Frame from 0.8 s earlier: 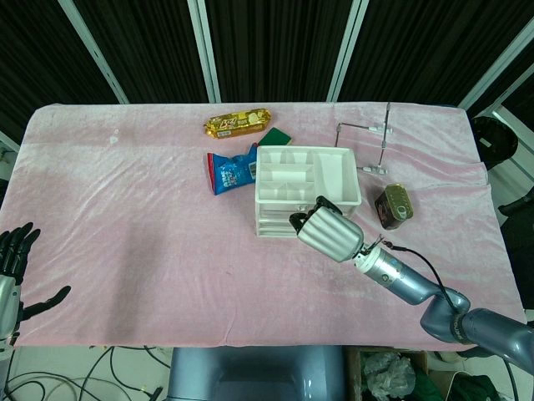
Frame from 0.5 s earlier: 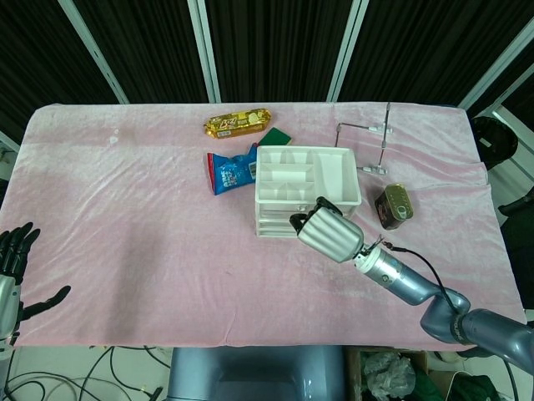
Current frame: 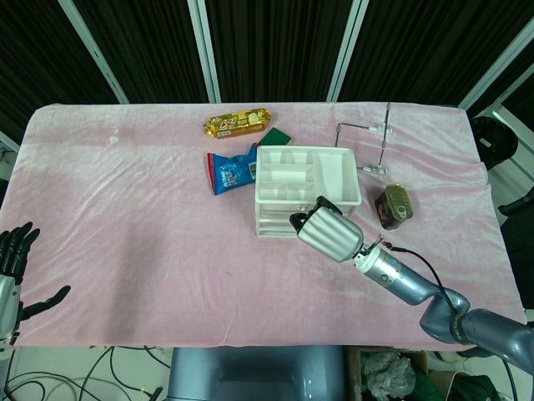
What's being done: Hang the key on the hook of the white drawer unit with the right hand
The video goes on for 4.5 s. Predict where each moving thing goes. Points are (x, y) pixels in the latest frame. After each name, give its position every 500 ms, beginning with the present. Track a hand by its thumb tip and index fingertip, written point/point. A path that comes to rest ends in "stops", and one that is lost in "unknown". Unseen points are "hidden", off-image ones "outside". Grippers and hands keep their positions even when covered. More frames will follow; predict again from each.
right robot hand: (307, 220)/(302, 217) (305, 221)/(300, 218) (302, 222)/(297, 220) (300, 222)/(295, 219) (300, 219)/(295, 216) (300, 219)/(288, 210) (302, 219)/(277, 204) (304, 221)/(269, 202) (310, 222)/(272, 201) (373, 249)/(335, 219)

